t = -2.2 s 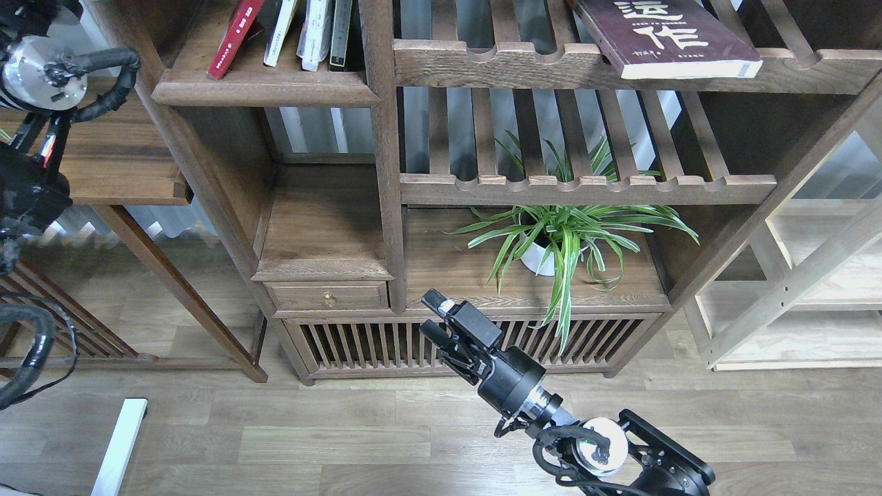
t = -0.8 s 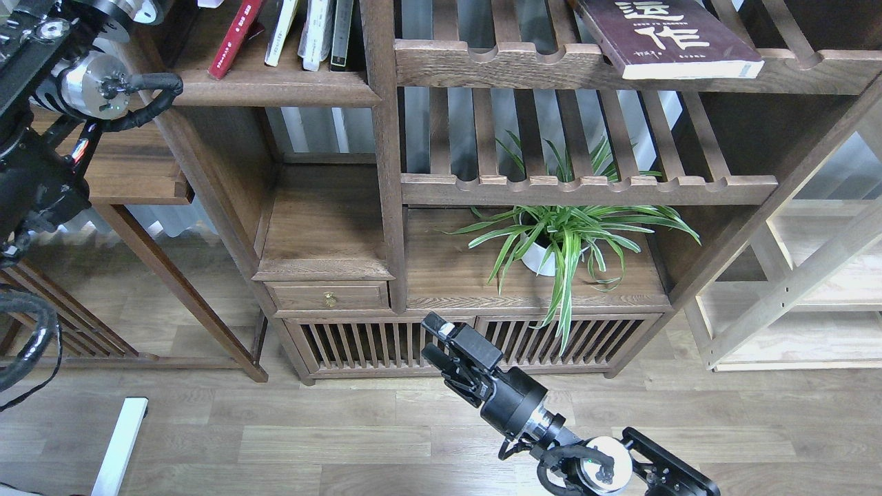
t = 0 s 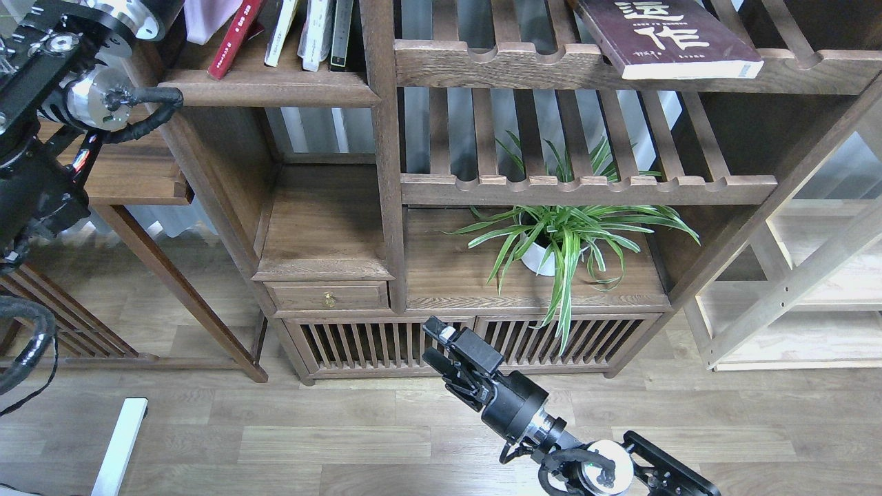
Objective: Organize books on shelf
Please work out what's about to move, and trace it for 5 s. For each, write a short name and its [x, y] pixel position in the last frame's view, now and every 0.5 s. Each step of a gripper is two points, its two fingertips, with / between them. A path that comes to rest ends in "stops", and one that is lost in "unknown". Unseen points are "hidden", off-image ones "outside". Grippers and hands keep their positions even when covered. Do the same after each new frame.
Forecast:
thin pale lavender book: [208, 11] [209, 27] [216, 30] [216, 30] [216, 30] hidden [216, 30] stops
robot's left gripper: outside outside outside outside outside outside [385, 49]/[429, 128] [425, 109]/[447, 182] [419, 137]/[437, 205] [416, 149]/[434, 216] [417, 149]/[435, 216]
robot's right gripper: [444, 318]/[403, 360] [430, 328]/[390, 373] [453, 305]/[411, 345] [518, 254]/[470, 280] [555, 231]/[504, 251] [627, 147]/[569, 159] [665, 113]/[606, 122] [702, 93]/[645, 99] [710, 73]/[660, 78] [695, 72]/[659, 76] [685, 62]/[679, 62]

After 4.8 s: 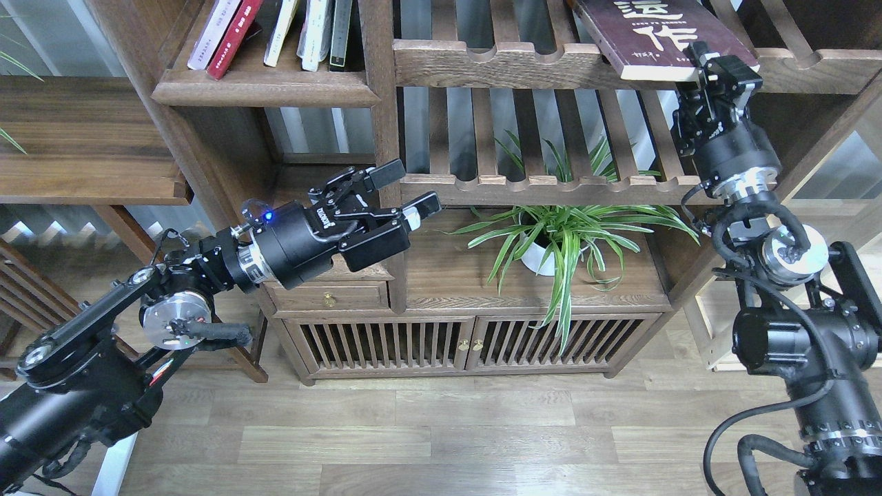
maroon book with white Chinese characters: [664, 30] [671, 28] [710, 9] [687, 11] [602, 28] [574, 37] [546, 46] [529, 54] [514, 56] [503, 59] [505, 56]
robot's left gripper: [417, 149]/[435, 216] [418, 148]/[437, 215] [388, 81]/[433, 149] [376, 72]/[425, 133] [382, 43]/[429, 100] [429, 14]/[476, 70] [433, 16]/[478, 72] [441, 20]/[485, 77] [452, 28]/[493, 88] [469, 34]/[498, 78] [498, 50]/[500, 53]
robot's right gripper: [687, 64]/[671, 66] [686, 64]/[683, 64] [733, 5]/[731, 5] [684, 21]/[682, 21] [599, 77]/[598, 78] [573, 89]/[572, 90] [564, 90]/[563, 90] [547, 98]/[545, 99] [535, 98]/[534, 99] [516, 103]/[514, 104] [516, 103]/[513, 104]

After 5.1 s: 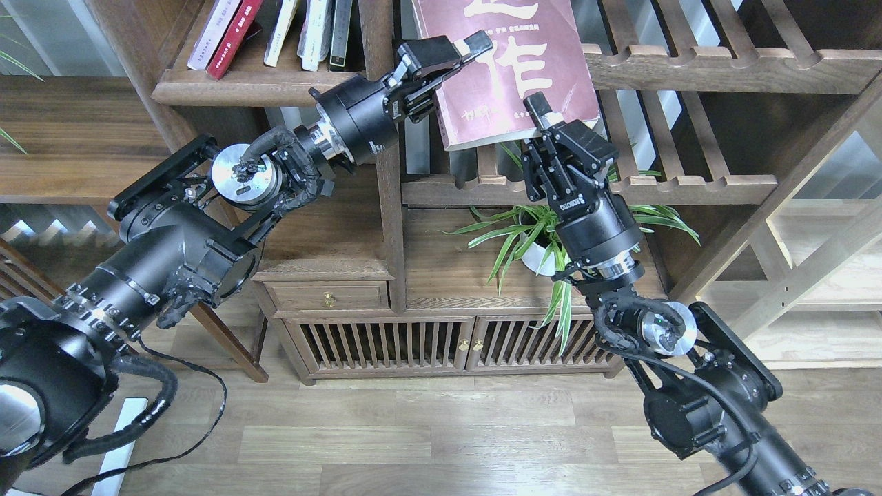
maroon book with white Chinese characters: [506, 55] [510, 57] [526, 70] [561, 100] [572, 112] [459, 67] [354, 28] [233, 19] [139, 17] [114, 14] [81, 4]
robot's left gripper: [499, 50]/[500, 52] [501, 55]/[502, 56] [511, 79]/[512, 81] [560, 147]/[560, 148] [543, 132]/[543, 133] [455, 69]/[455, 69] outside outside outside outside outside
robot's right gripper: [516, 103]/[513, 104] [577, 85]/[535, 99] [653, 78]/[596, 88] [674, 86]/[617, 93] [670, 86]/[613, 94] [656, 92]/[600, 103] [641, 99]/[586, 110] [621, 109]/[567, 122] [614, 114]/[561, 128] [611, 114]/[557, 128] [607, 117]/[553, 130]

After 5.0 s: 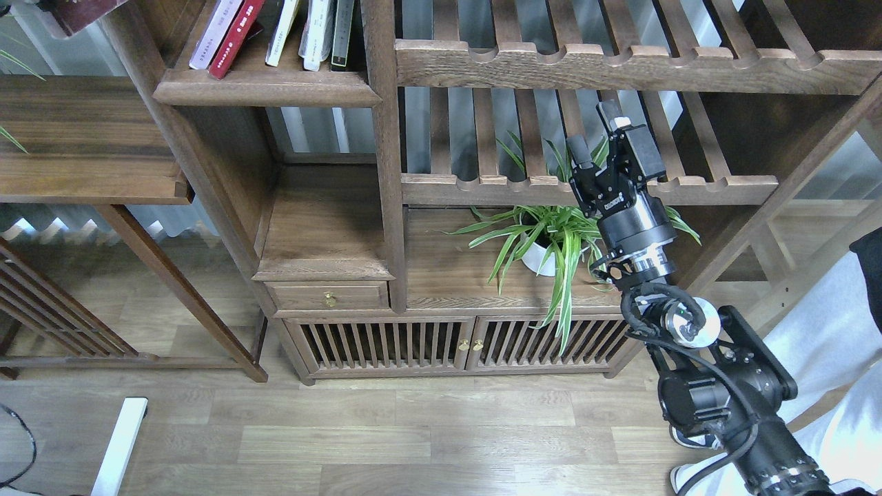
maroon book with white Chinese characters: [80, 4] hidden hidden hidden hidden hidden hidden hidden [181, 26] [184, 28] [190, 29]
robot's right gripper: [607, 117]/[553, 130] [590, 117]/[537, 130] [562, 128]/[509, 143] [562, 127]/[509, 143] [567, 127]/[514, 143] [567, 128]/[514, 144] [566, 131]/[513, 147] [565, 132]/[512, 148] [566, 134]/[513, 150] [569, 143]/[517, 160] [563, 128]/[510, 147]

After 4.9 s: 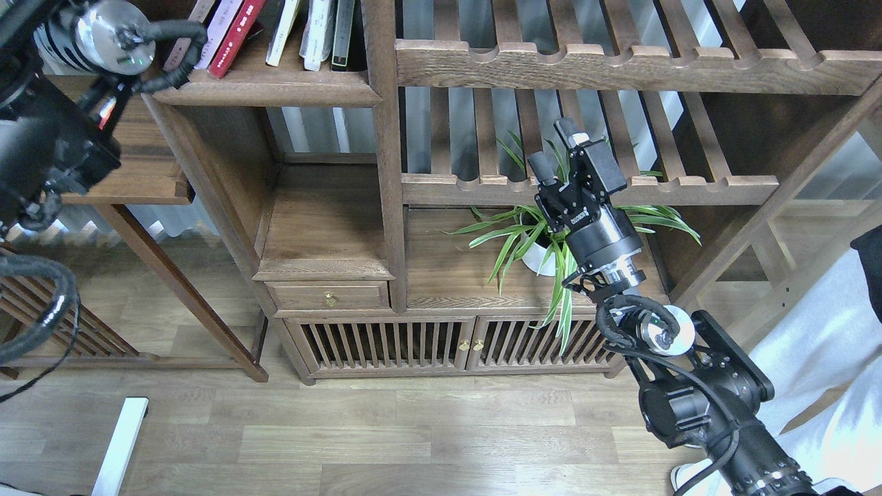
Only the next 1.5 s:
robot's left gripper: outside outside outside outside/[463, 60]
robot's right gripper: [566, 131]/[513, 150] [560, 106]/[505, 126] [548, 95]/[492, 118] [545, 69]/[486, 95]

